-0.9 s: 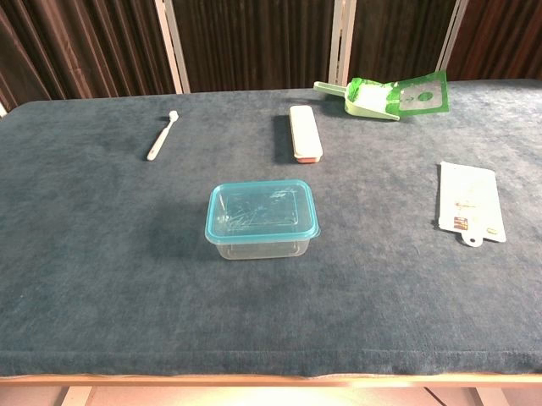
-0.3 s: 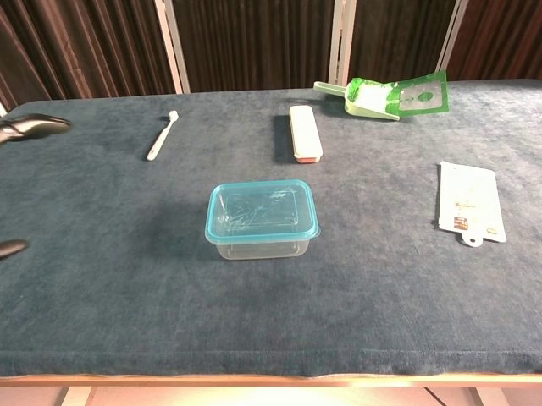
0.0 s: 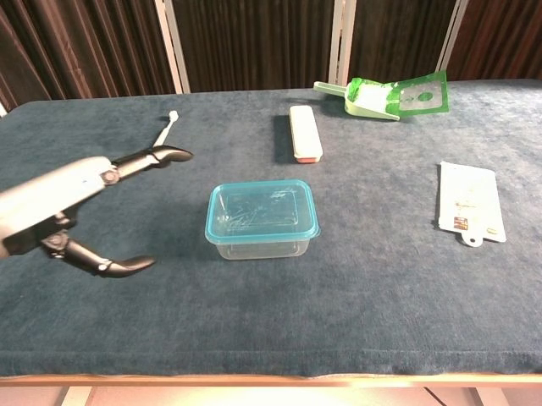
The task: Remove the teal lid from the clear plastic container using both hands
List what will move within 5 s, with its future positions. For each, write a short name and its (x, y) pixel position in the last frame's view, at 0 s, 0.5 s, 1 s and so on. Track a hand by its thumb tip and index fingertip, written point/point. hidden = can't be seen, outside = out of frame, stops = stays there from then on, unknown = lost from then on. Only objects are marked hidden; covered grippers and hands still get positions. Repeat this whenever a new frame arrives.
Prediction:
teal plastic lid: (262, 211) (262, 211) (262, 211) (263, 207) (266, 206) (274, 214) (279, 222) (278, 224) (275, 223) stops
clear plastic container: (263, 222) (263, 222) (263, 222) (263, 218) (266, 217) (274, 225) (278, 233) (278, 235) (275, 234) stops
left robot hand: (155, 261)/(192, 156) (235, 245)/(259, 159) (244, 248)/(268, 169) (248, 244)/(270, 169) (253, 243)/(273, 170) (259, 253)/(281, 175) (263, 261)/(286, 181) (262, 262)/(286, 182) (259, 263)/(284, 182) stops
right robot hand: outside outside outside outside outside outside (435, 262)/(377, 193) (359, 274)/(328, 235) (332, 272)/(314, 243) (321, 266)/(310, 242) (315, 262)/(307, 241)

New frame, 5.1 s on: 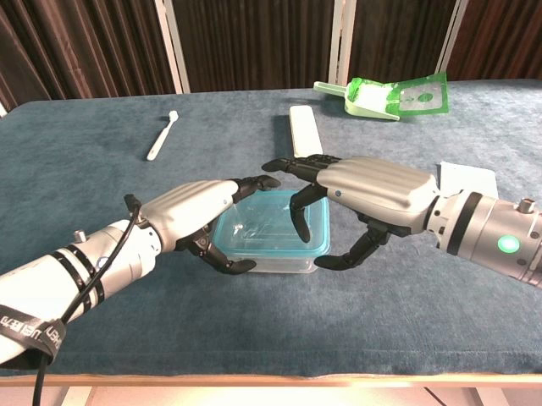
teal plastic lid: (271, 223) (272, 223) (270, 222) (268, 221) (268, 221) (272, 217) (272, 221) (278, 188) (282, 172) (326, 138) (362, 167)
clear plastic container: (271, 234) (272, 234) (270, 233) (269, 233) (271, 235) (272, 242) (277, 242) (281, 218) (304, 245) (310, 255) (310, 255)
left robot hand: (256, 263)/(280, 183) (257, 264)/(281, 184) (256, 264)/(279, 184) (252, 266)/(276, 185) (246, 268)/(272, 188) (241, 276)/(272, 193) (245, 276)/(275, 190) (248, 263)/(282, 176) (243, 258)/(274, 168) (194, 229)/(227, 140) (107, 214)/(135, 129)
right robot hand: (314, 261)/(307, 241) (316, 259)/(307, 239) (312, 256)/(304, 234) (310, 246)/(302, 223) (311, 228)/(304, 205) (310, 223)/(301, 205) (303, 223)/(299, 212) (299, 185)/(301, 176) (302, 167)/(303, 158) (344, 134)/(345, 125) (377, 168)/(361, 157)

